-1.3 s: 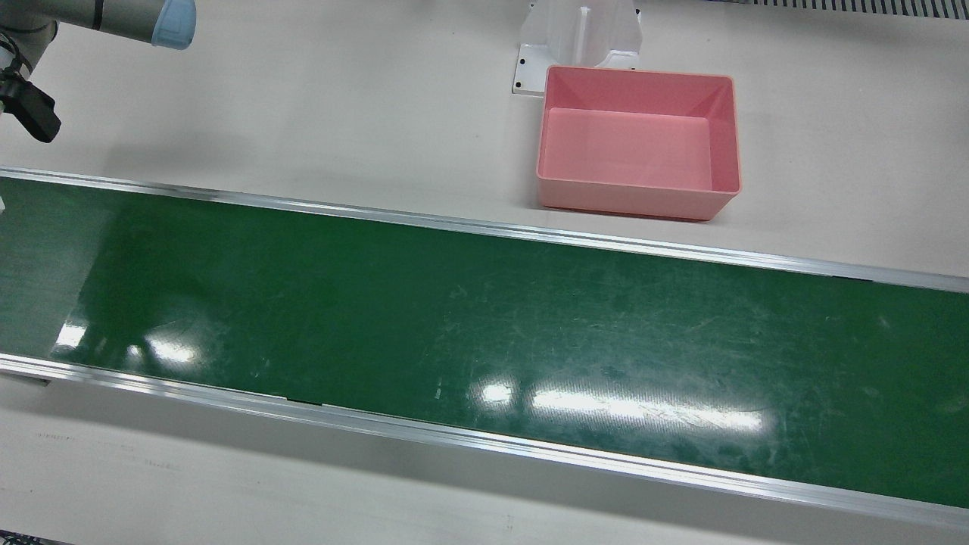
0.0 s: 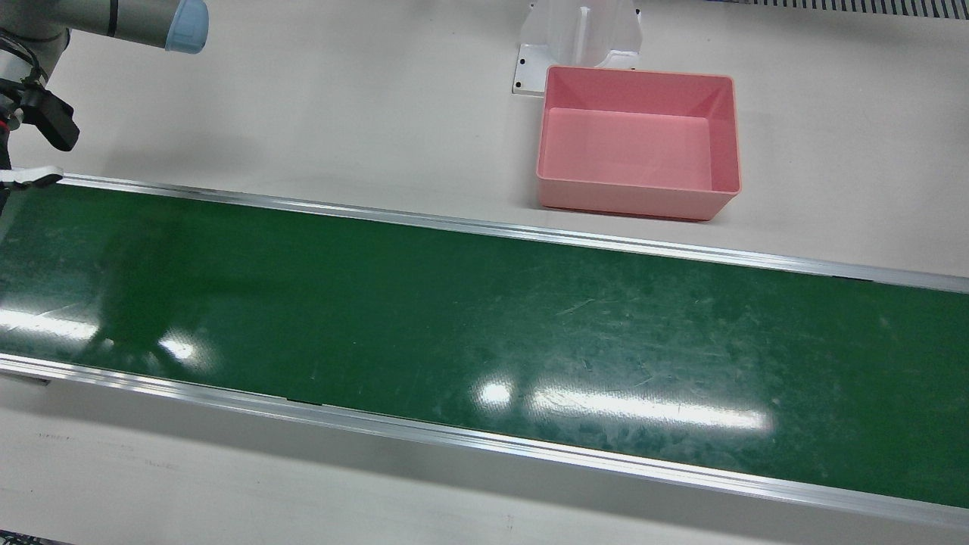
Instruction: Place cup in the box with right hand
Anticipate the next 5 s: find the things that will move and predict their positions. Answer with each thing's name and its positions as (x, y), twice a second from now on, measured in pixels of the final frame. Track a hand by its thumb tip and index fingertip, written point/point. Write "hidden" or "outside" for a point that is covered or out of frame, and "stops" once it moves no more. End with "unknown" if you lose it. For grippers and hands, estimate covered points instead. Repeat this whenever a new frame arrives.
light blue plastic cup: hidden hidden hidden hidden hidden hidden (961, 385) (933, 370) (896, 356) (838, 349) (781, 341)
white five-fingered robot hand: (61, 176)/(0, 280) (53, 174)/(0, 279) (46, 171)/(0, 277) (40, 171)/(0, 277) (43, 179)/(0, 285) (47, 188)/(0, 294) (53, 194)/(0, 301) (64, 189)/(0, 300) (73, 186)/(0, 300) stops

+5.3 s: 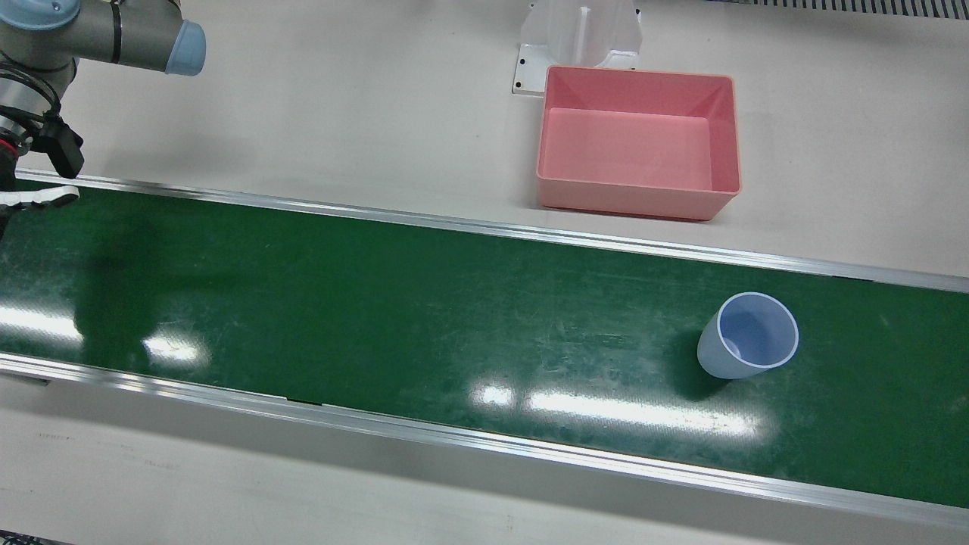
light blue plastic cup: (748, 336) (703, 329) (658, 322) (621, 317) (589, 313) (539, 307) (466, 298) (429, 293) (393, 288) (355, 282) (302, 276)
white five-fingered robot hand: (77, 194)/(0, 306) (84, 196)/(0, 308) (91, 198)/(0, 311) (93, 200)/(0, 314) (93, 203)/(0, 316) (107, 204)/(15, 320) (142, 204)/(50, 325) (156, 204)/(70, 325) (169, 204)/(90, 325) (183, 205)/(109, 326) (195, 206)/(122, 327)

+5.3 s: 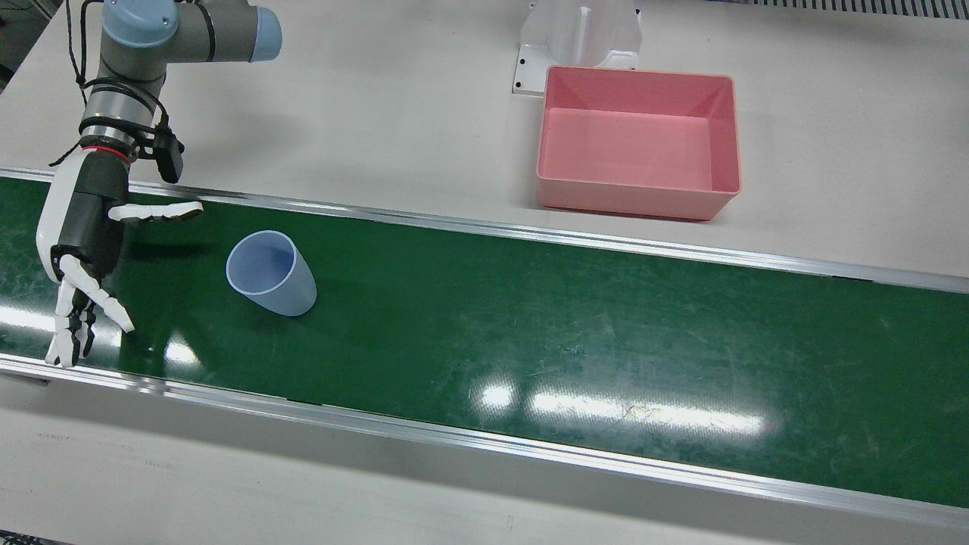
light blue plastic cup: (271, 272) (255, 270) (225, 262) (192, 253) (159, 245) (262, 195) (378, 141) (491, 89) (524, 77) (556, 66) (584, 56)
white five-fingered robot hand: (201, 207)/(130, 329) (203, 207)/(133, 329) (204, 212)/(143, 319) (205, 219)/(155, 308) (206, 225)/(167, 296) (288, 174)/(283, 242) (378, 118)/(410, 184) (467, 63)/(534, 127) (504, 49)/(568, 112) (541, 35)/(603, 96) (572, 23)/(633, 83)

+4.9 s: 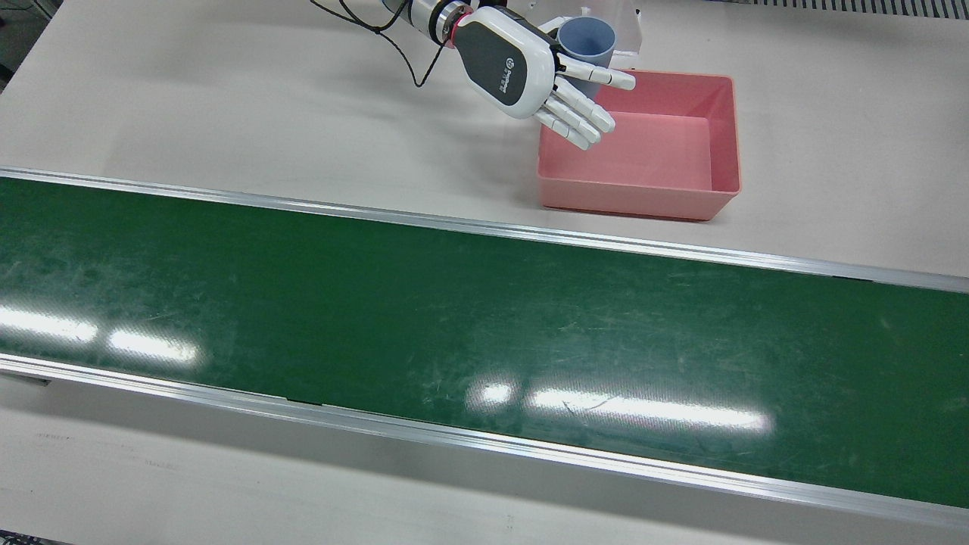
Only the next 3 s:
light blue plastic cup: (584, 56) (584, 56) (581, 99) (578, 133) (577, 132) stops
white five-fingered robot hand: (572, 23)/(633, 83) (572, 23)/(633, 82) (584, 18)/(633, 82) (566, 16)/(599, 80) (490, 24)/(503, 77) (413, 31)/(406, 73) (240, 119)/(209, 169)

